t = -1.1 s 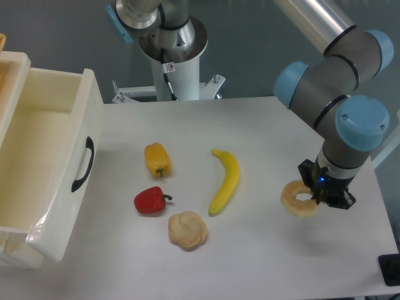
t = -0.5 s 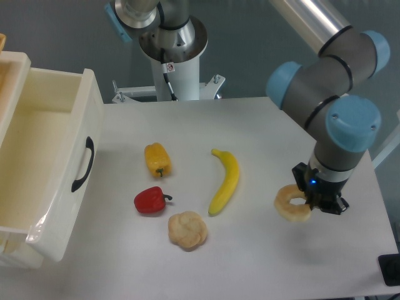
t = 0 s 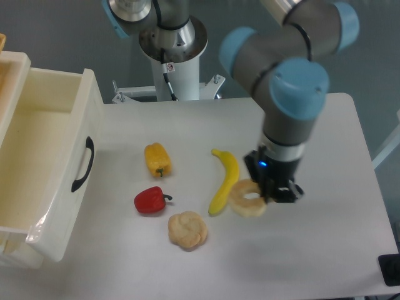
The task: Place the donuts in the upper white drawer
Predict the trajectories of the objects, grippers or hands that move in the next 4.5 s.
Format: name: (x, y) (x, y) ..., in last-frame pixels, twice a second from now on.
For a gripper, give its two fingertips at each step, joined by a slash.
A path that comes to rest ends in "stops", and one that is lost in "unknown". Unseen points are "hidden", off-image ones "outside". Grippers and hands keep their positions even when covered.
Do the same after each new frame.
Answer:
glazed ring donut: (248, 198) (175, 182) (97, 161) (38, 151) (15, 158) (3, 169) (23, 132) (24, 129) stops
gripper: (267, 199)/(267, 199) (195, 188)/(195, 188) (112, 161)/(112, 161) (57, 152)/(53, 147) (39, 156)/(21, 126) (30, 154)/(12, 120) (79, 171)/(55, 141) (199, 179)/(168, 155) (276, 186)/(246, 162) (302, 196)/(278, 168)

